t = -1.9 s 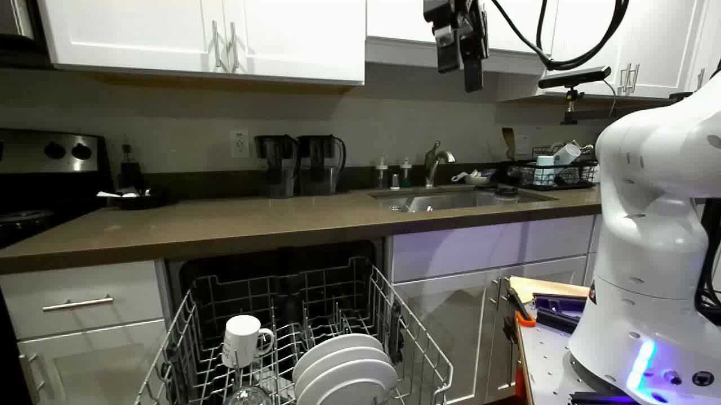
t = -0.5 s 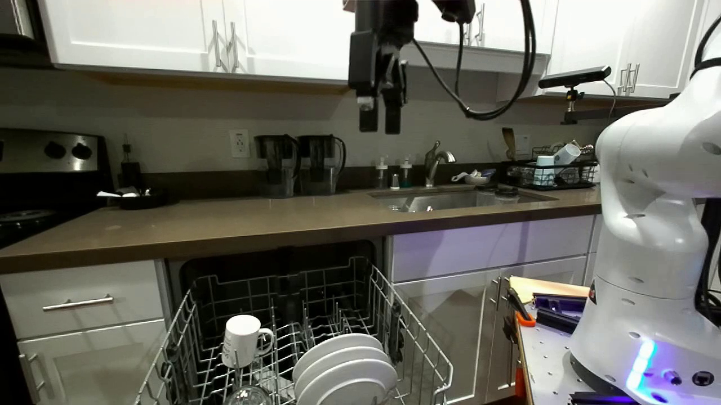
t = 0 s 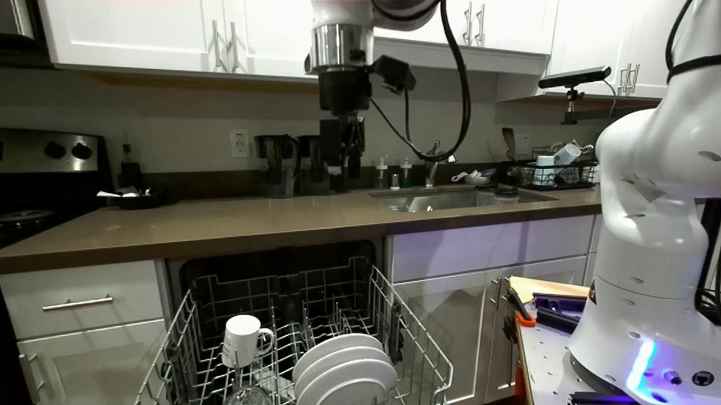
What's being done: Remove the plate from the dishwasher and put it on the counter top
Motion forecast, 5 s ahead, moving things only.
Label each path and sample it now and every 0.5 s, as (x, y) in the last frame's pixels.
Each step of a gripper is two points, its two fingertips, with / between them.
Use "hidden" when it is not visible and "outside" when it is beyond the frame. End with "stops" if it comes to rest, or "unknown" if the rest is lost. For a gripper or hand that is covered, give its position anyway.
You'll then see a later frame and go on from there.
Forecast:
gripper: (354, 179)/(338, 190) (341, 204)/(325, 218) (329, 221)/(313, 238) (308, 261)/(297, 285) (319, 278)/(309, 303) (327, 294)/(319, 321) (333, 307)/(331, 335) (339, 316)/(341, 343) (342, 338)/(343, 359) (337, 356)/(337, 363) (331, 345)/(331, 348)

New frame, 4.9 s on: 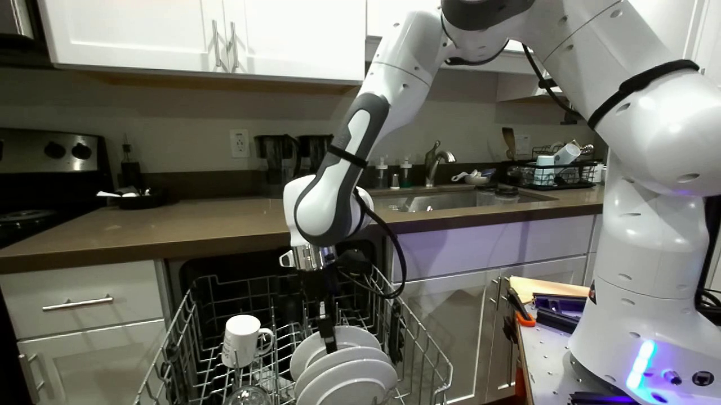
white plate: (337, 364) (329, 350) (335, 358) (340, 370) stops
gripper: (333, 349)/(333, 352) (326, 332)/(325, 335) (317, 312)/(316, 315) (309, 301)/(308, 305) (322, 310)/(319, 322) (335, 327)/(333, 344) (338, 340)/(338, 352) (339, 337)/(338, 350) (340, 333)/(339, 348) (335, 330)/(335, 347) (332, 338)/(333, 355)

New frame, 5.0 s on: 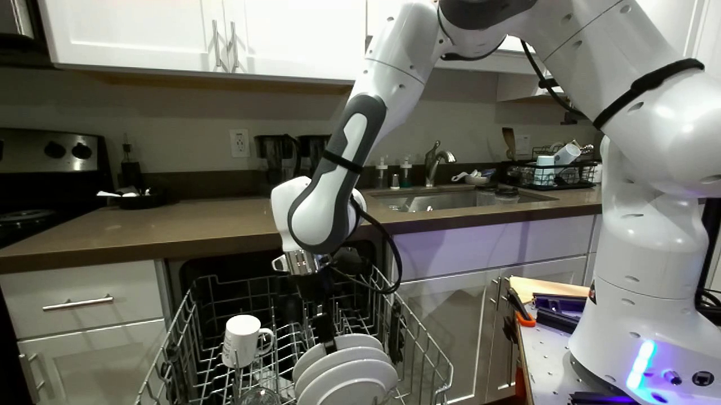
white plate: (340, 372) (339, 371) (337, 363) (337, 356) (339, 348) (340, 338) (339, 328) (327, 312) (315, 296) (302, 280) (290, 258)
gripper: (332, 338)/(333, 355) (337, 353)/(338, 362) (334, 348)/(334, 353) (331, 341)/(331, 345) (336, 333)/(336, 337) (338, 323)/(339, 326) (337, 314)/(338, 317) (332, 304)/(332, 308) (317, 288)/(317, 292) (303, 272)/(303, 277) (296, 260)/(296, 265)

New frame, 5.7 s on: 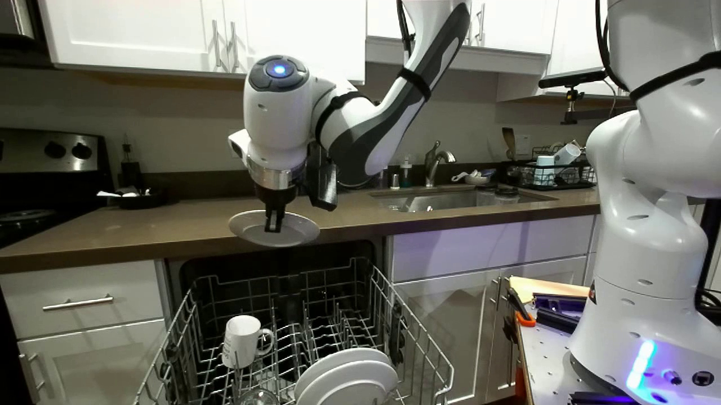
white plate: (274, 228) (274, 217) (275, 211) (278, 208) (281, 208) (284, 207) (286, 209) (285, 215) stops
gripper: (275, 225)/(275, 230) (275, 212)/(274, 217) (275, 208)/(274, 213) (278, 206)/(277, 211) (283, 209)/(282, 214) (285, 206)/(283, 210) (283, 206)/(282, 210) (282, 211)/(281, 216) (285, 218)/(281, 230) (288, 207)/(279, 230) (277, 222)/(267, 244)

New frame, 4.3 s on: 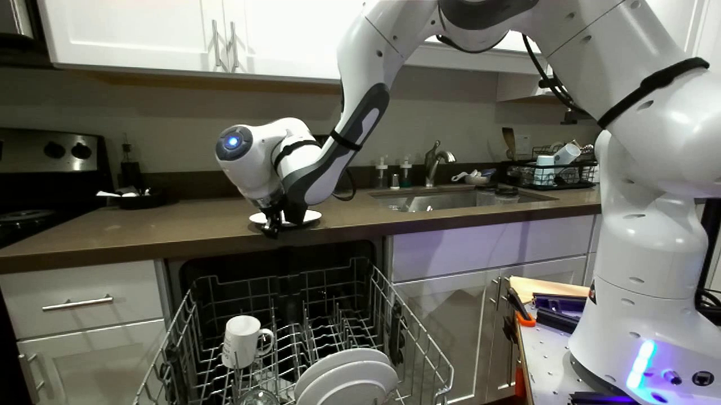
gripper: (288, 211)/(282, 230) (280, 215)/(270, 239) (280, 223)/(269, 247) (285, 219)/(274, 244) (284, 219)/(274, 242) (284, 207)/(270, 233) (290, 207)/(277, 233) (297, 207)/(283, 233) (304, 209)/(291, 235) stops

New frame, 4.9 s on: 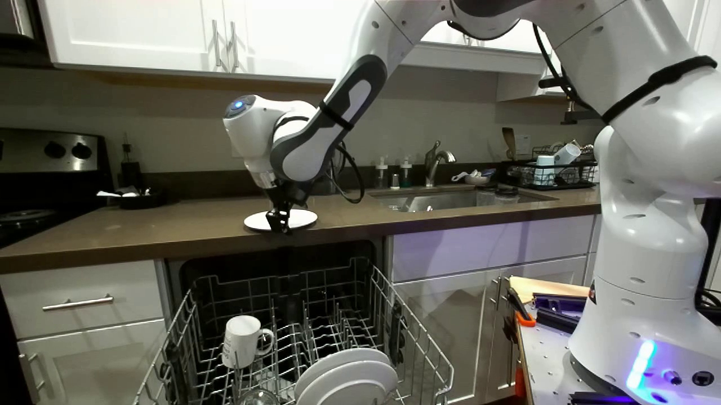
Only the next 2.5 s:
gripper: (304, 209)/(289, 233) (304, 207)/(290, 231) (303, 204)/(288, 227) (300, 206)/(283, 229) (296, 206)/(277, 226) (307, 194)/(290, 207)

